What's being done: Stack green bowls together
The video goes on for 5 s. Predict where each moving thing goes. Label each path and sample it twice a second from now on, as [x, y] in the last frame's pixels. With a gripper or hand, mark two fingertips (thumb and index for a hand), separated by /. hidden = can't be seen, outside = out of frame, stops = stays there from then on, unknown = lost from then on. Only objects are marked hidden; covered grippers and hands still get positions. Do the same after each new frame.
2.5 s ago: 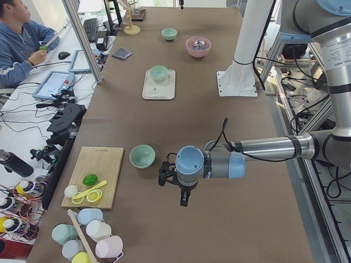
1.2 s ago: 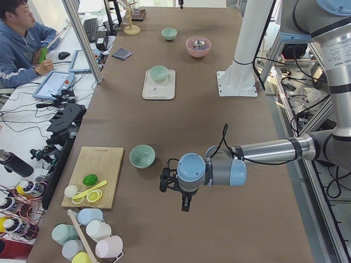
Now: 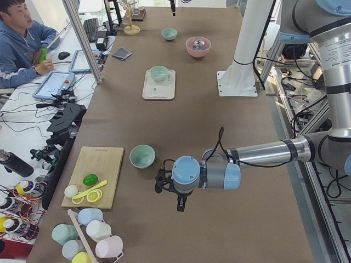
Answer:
green bowl: [169, 34] [169, 34] [169, 34] [169, 34] [167, 36] [164, 44] [162, 49] [161, 54] [161, 57] [159, 60] [158, 63]
green bowl: [142, 156] [142, 156] [142, 156] [142, 156] [142, 156] [142, 156] [142, 156] [142, 156] [142, 155] [146, 137] [149, 120]
right gripper (near arm): [180, 212]/[181, 209] [181, 211]/[181, 208] [181, 211]/[181, 208] [180, 209]/[181, 207] [176, 204]/[177, 201] [162, 191]/[163, 188] [149, 182]/[151, 178] [142, 176]/[145, 172] [141, 173]/[144, 167] [146, 152]/[148, 148] [150, 132]/[152, 128]
left gripper (far arm): [174, 16]/[174, 14] [172, 22]/[172, 20] [171, 27]/[171, 26] [169, 32]/[169, 30] [167, 32]/[167, 31] [165, 40]/[165, 39] [164, 46]/[164, 44] [164, 50]/[164, 49] [164, 54]/[164, 52] [163, 56]/[163, 55] [161, 59]/[161, 57]

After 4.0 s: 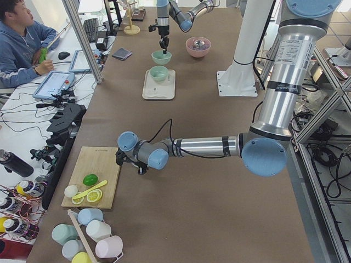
green bowl: [161, 57] [159, 60] [158, 63] hidden hidden hidden hidden [159, 72] stops
green bowl: [142, 156] [146, 138] [149, 120] [153, 103] [158, 88] [159, 78] [159, 73] [158, 68] stops
right gripper (near arm): [141, 174]/[144, 168] [145, 153]/[148, 149] [150, 132]/[152, 129] [154, 114]/[156, 111] [159, 96]/[161, 94] [162, 85]/[163, 82] [162, 77]/[163, 75] [163, 71]/[163, 68] [161, 75]/[162, 72] [160, 79]/[161, 76] [160, 109]/[162, 104]
left gripper (far arm): [165, 54]/[165, 52] [163, 56]/[163, 55] [161, 59]/[161, 57] [159, 58]/[160, 57] [157, 53]/[161, 53] [156, 45]/[162, 45] [157, 35]/[162, 34] [158, 26]/[162, 25] [159, 26]/[163, 24] [159, 25]/[163, 24] [163, 22]/[166, 20]
hand (person's farther hand) on the right: [42, 49]/[44, 53] [42, 49]/[44, 53] [42, 49]/[44, 53] [42, 49]/[44, 53] [42, 49]/[44, 53] [38, 42]/[39, 43] [31, 29]/[30, 26] [25, 18]/[23, 11] stops

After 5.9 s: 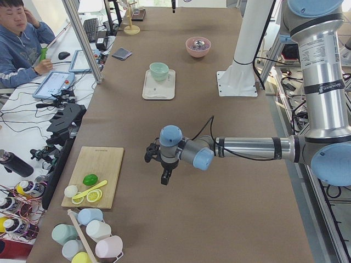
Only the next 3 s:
right gripper (near arm): [164, 185]/[166, 180] [169, 194]/[170, 189] [170, 196]/[171, 192] stops
hand (person's farther hand) on the right: [27, 17]/[24, 9] [27, 17]/[25, 9] [28, 17]/[25, 9] [28, 16]/[24, 9] [30, 22]/[28, 15] [36, 35]/[37, 31] [41, 48]/[46, 47]

